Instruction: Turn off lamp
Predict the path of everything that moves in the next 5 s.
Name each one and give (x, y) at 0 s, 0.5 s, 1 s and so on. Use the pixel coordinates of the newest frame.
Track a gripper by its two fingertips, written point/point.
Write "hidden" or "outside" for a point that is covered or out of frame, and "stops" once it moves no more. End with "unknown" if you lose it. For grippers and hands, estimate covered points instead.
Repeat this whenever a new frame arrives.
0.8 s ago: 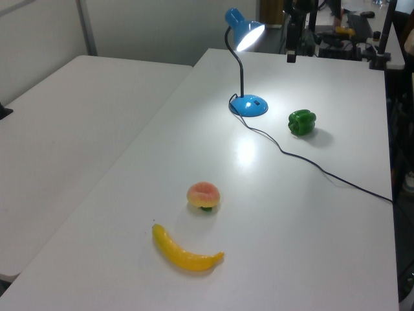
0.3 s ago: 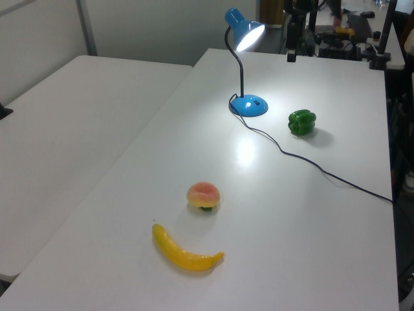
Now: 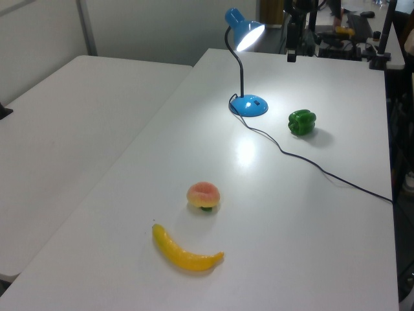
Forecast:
gripper: (296, 47)/(291, 61) (298, 55)/(295, 63) (296, 60)/(296, 60) (294, 66)/(294, 66) (283, 83)/(283, 83) (277, 101)/(277, 101) (275, 103)/(274, 103) (266, 102)/(266, 102) (260, 100)/(260, 100) stops

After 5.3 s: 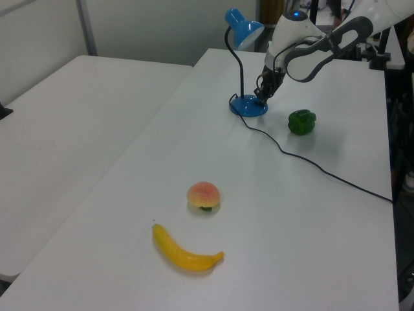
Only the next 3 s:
gripper: (261, 105)/(260, 105) (266, 109)/(266, 109) (264, 101)/(264, 101) (275, 88)/(275, 88) (289, 71)/(289, 72) (296, 53)/(292, 61) (302, 37)/(294, 49)

